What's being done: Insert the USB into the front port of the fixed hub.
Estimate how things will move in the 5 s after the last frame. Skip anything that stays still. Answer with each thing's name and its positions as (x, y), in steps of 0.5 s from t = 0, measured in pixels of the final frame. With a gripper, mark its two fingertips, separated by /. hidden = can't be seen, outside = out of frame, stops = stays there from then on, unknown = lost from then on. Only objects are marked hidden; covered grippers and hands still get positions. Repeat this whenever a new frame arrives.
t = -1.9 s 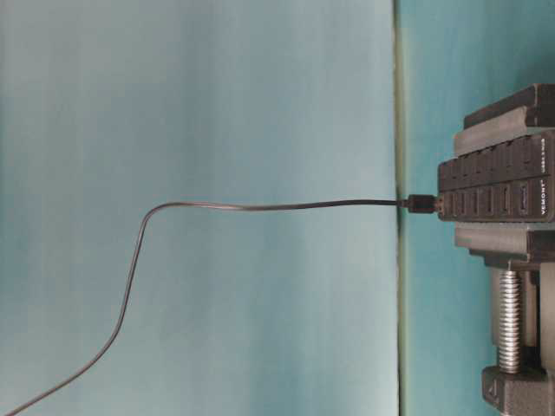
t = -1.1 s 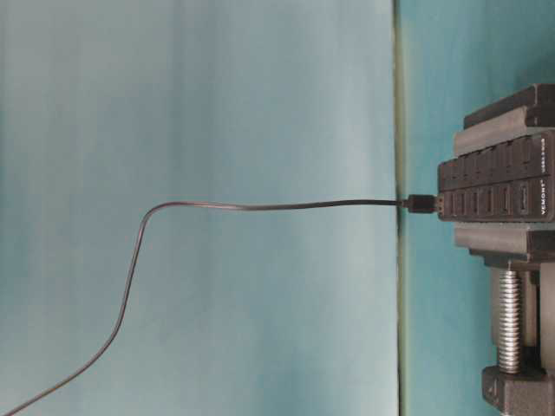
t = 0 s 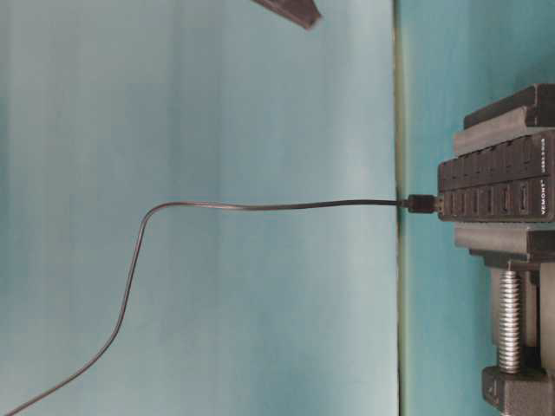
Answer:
black USB plug with cable: (423, 204) (423, 204) (423, 204) (423, 204) (423, 204) (423, 204) (423, 204) (423, 204) (423, 204) (423, 204) (410, 206)
robot's right gripper: (319, 23)/(319, 23) (372, 88)/(372, 88) (384, 148)/(384, 148) (395, 166)/(395, 166) (398, 182)/(397, 182) (413, 187)/(383, 181) (413, 206)/(379, 198) (419, 218)/(385, 208) (408, 224)/(389, 218) (405, 223)/(401, 221) (403, 224)/(399, 223)

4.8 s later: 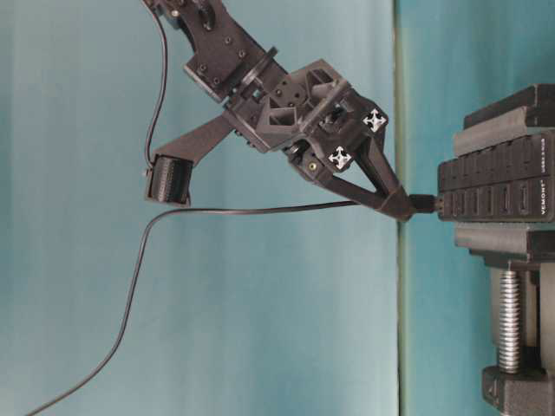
black USB plug with cable: (423, 204) (393, 209) (363, 215) (356, 215) (366, 210) (381, 209) (413, 208) (476, 209) (491, 198) (492, 198) (496, 196)
robot's right gripper: (405, 222)/(401, 221) (392, 237)/(388, 235) (344, 238)/(341, 237) (326, 238)/(325, 237) (328, 233)/(327, 231) (344, 235)/(344, 232) (382, 230)/(381, 228) (442, 238)/(439, 236) (458, 227)/(455, 225) (457, 224)/(454, 222) (472, 221)/(468, 219)

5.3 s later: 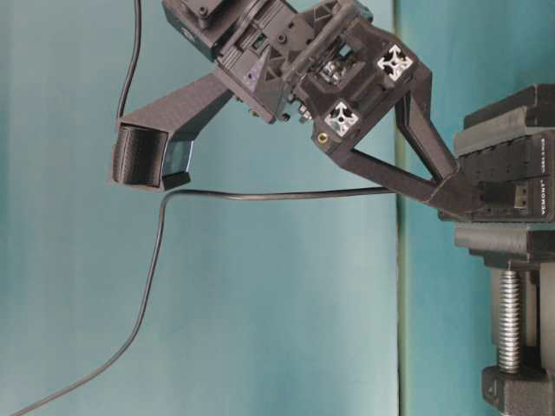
robot's right gripper: (485, 212)/(480, 211) (500, 219)/(496, 217) (521, 201)/(517, 199) (526, 200)/(522, 198) (543, 199)/(526, 192) outside/(516, 178) (528, 186)/(487, 172) (479, 150)/(449, 143) (423, 93)/(407, 96) (419, 82)/(405, 89) (422, 81)/(407, 88)

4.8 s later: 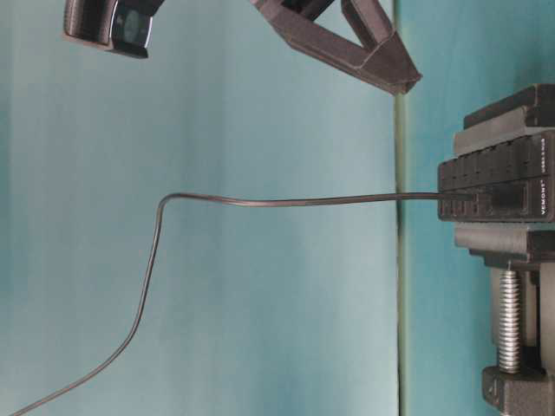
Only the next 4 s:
robot's right gripper: (421, 81)/(406, 88) (427, 76)/(411, 84) (427, 77)/(411, 85) (426, 77)/(411, 85) (426, 76)/(411, 85) (423, 83)/(408, 90) (423, 91)/(409, 97) (418, 99)/(405, 105) (449, 92)/(429, 102)

